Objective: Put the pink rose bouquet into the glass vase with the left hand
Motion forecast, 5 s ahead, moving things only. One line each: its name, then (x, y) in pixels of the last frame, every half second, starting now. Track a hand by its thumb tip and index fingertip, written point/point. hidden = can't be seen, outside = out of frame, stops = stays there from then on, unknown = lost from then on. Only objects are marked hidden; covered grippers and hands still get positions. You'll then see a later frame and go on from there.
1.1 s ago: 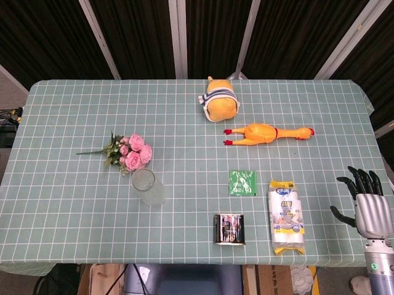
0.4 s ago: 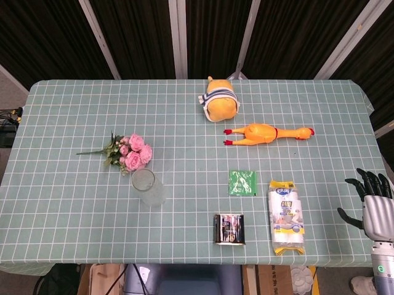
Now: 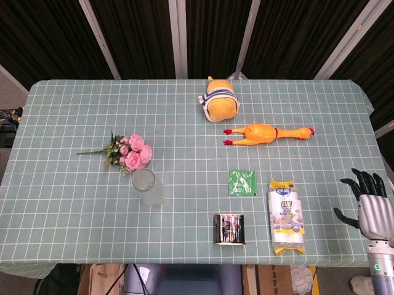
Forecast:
pink rose bouquet: (124, 153) (124, 153) (124, 153) (124, 153) (124, 153) (123, 155) (121, 154) (113, 157) (116, 144) (119, 117) (123, 99)
left robot hand: outside (14, 183)/(0, 144) (60, 168)/(62, 125) (84, 164)/(88, 125) (110, 162)/(116, 125) (120, 170)/(127, 135) (121, 168)/(129, 134) (114, 164)/(119, 142) (115, 151)/(123, 128) (115, 127)/(124, 100) (116, 114)/(125, 84)

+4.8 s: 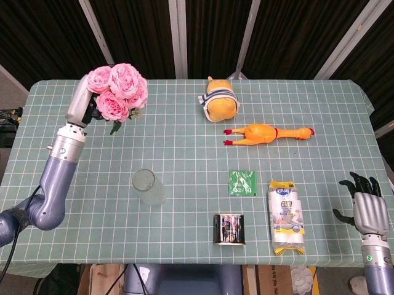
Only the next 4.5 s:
pink rose bouquet: (117, 97) (133, 103) (141, 111) (134, 121) (116, 128) (129, 140) (136, 160) (143, 173) stops
left robot hand: (111, 111)/(119, 81) (125, 120)/(134, 90) (130, 129)/(140, 101) (122, 138)/(132, 110) (104, 144)/(113, 117) (116, 156)/(127, 128) (123, 175)/(145, 135) (127, 188)/(151, 136) (118, 189)/(132, 134) (77, 189)/(87, 138)
right robot hand: (334, 210)/(339, 183) (335, 209)/(341, 182) (336, 208)/(342, 182) (337, 207)/(344, 181) (336, 207)/(344, 181) (339, 207)/(347, 180) (342, 206)/(351, 179) (342, 205)/(352, 179) (341, 205)/(351, 179) (336, 205)/(344, 178)

